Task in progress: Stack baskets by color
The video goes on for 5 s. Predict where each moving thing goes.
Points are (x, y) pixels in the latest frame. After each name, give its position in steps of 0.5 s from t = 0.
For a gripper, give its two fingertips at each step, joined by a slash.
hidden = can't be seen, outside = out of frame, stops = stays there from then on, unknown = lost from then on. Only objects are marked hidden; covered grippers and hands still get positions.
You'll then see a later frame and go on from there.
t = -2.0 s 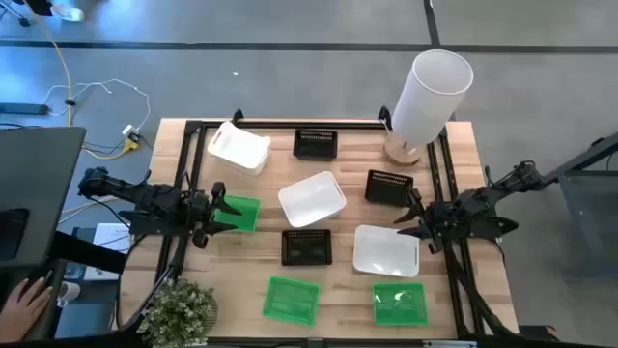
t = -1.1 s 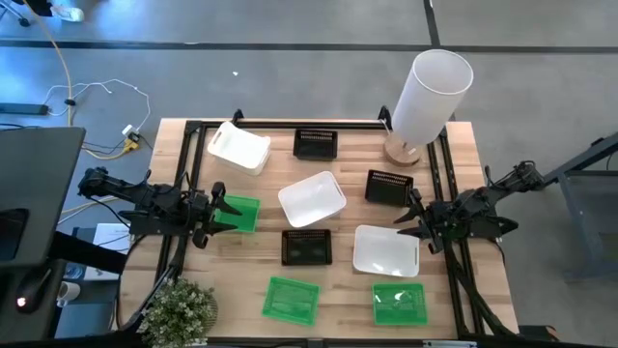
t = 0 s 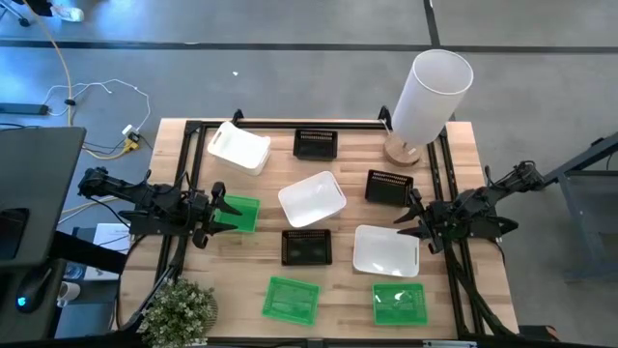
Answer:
robot's right gripper: (397, 232)/(394, 224) (397, 232)/(394, 224) (397, 232)/(394, 224) (397, 232)/(394, 224) (397, 232)/(394, 224) (397, 232)/(394, 224) (397, 231)/(394, 224) (397, 231)/(394, 223) (399, 228)/(395, 221) (404, 223)/(400, 217) (406, 216)/(402, 210)

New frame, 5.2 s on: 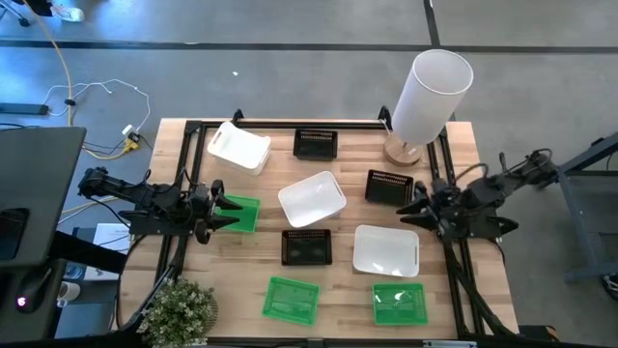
white plastic basket: (386, 251) (386, 251) (386, 251) (386, 251) (386, 251) (386, 251) (382, 246) (366, 231) (343, 206) (318, 186) (312, 190)
robot's right gripper: (399, 220)/(395, 214) (383, 242)/(383, 235) (379, 264)/(380, 256) (375, 275)/(376, 267) (377, 280)/(378, 273) (378, 277)/(378, 275) (371, 270)/(371, 270) (361, 256)/(361, 256) (340, 230)/(340, 230) (320, 211)/(320, 211) (320, 217)/(320, 217)

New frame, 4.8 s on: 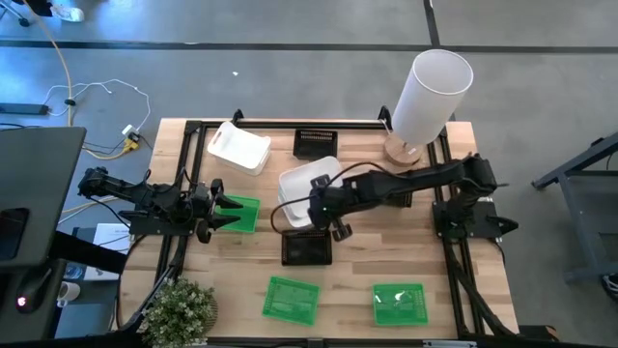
robot's left gripper: (243, 208)/(241, 219) (243, 208)/(241, 219) (243, 208)/(241, 219) (243, 208)/(241, 219) (243, 208)/(241, 219) (242, 197)/(242, 207) (236, 182)/(239, 194) (236, 160)/(241, 171) stops
robot's right gripper: (318, 213)/(318, 213) (319, 217)/(319, 217) (320, 214)/(320, 214) (320, 212)/(320, 212) (321, 214)/(318, 207) (324, 204)/(323, 195) (331, 184)/(332, 175) (337, 183)/(338, 173) (342, 190)/(343, 181) stops

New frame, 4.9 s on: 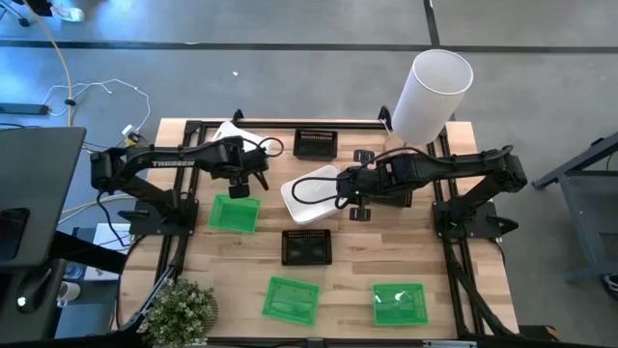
white plastic basket: (238, 148) (238, 148) (238, 147) (230, 151) (238, 151) (246, 152) (265, 158) (280, 162) (268, 151) (257, 139) (251, 130)
robot's left gripper: (240, 161)/(241, 171) (238, 159)/(239, 170) (240, 162)/(241, 170) (242, 170)/(242, 170) (248, 162)/(248, 162) (265, 164)/(265, 164) (280, 170)/(280, 170) (294, 178)/(294, 178) (282, 171)/(282, 171) (267, 151)/(267, 151) (262, 143)/(262, 143)
robot's right gripper: (346, 191)/(347, 182) (346, 191)/(347, 182) (346, 191)/(347, 182) (346, 191)/(347, 182) (346, 186)/(348, 177) (352, 176)/(357, 168) (365, 165)/(371, 158) (374, 153)/(380, 146) (362, 167)/(368, 160) (337, 168)/(341, 161) (327, 173)/(329, 166)

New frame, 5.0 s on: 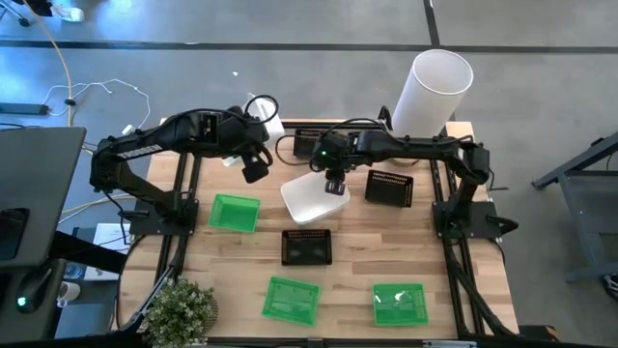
white plastic basket: (315, 195) (315, 195) (315, 195) (311, 191) (308, 187) (306, 185) (306, 185) (306, 185) (306, 185) (304, 184) (300, 183)
white plastic basket: (315, 197) (315, 197) (315, 197) (311, 193) (308, 190) (306, 188) (306, 188) (306, 188) (306, 188) (304, 187) (300, 186)
white plastic basket: (251, 130) (248, 129) (242, 121) (242, 120) (242, 120) (243, 122) (256, 132) (280, 142) (297, 157) (300, 169) (299, 176)
robot's left gripper: (262, 143)/(262, 143) (260, 142)/(260, 142) (255, 135)/(255, 135) (253, 132)/(253, 132) (253, 132)/(253, 132) (256, 137)/(256, 137) (264, 148)/(264, 148) (285, 163)/(285, 163) (298, 172)/(298, 172) (306, 192)/(306, 192) (306, 196)/(306, 196)
robot's right gripper: (327, 173)/(329, 166) (311, 184)/(310, 176) (301, 186)/(299, 178) (296, 195)/(295, 187) (297, 171)/(298, 166) (298, 166)/(299, 161) (318, 166)/(320, 160) (343, 148)/(345, 142) (357, 144)/(361, 139) (359, 145)/(362, 140) (363, 148)/(366, 143)

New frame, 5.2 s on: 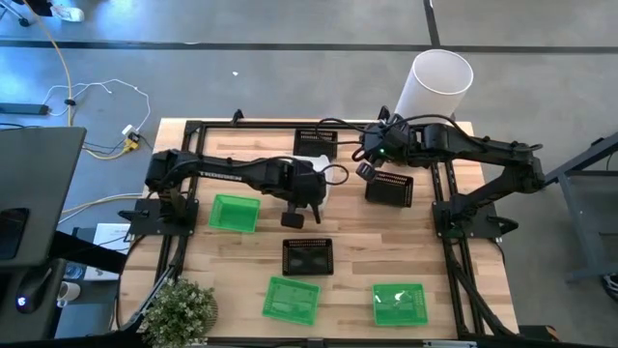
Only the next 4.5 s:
robot's left gripper: (306, 197)/(306, 197) (304, 191)/(304, 191) (299, 192)/(299, 192) (296, 196)/(296, 196) (298, 199)/(298, 202) (296, 195)/(293, 205) (291, 187)/(290, 198) (274, 180)/(274, 192) (256, 177)/(257, 188) (244, 173)/(244, 184)
robot's right gripper: (363, 148)/(366, 143) (363, 148)/(366, 143) (362, 151)/(365, 146) (364, 152)/(367, 147) (365, 152)/(368, 147) (364, 155)/(368, 150) (363, 158)/(366, 153) (359, 150)/(362, 145) (349, 148)/(352, 139) (338, 153)/(338, 141)

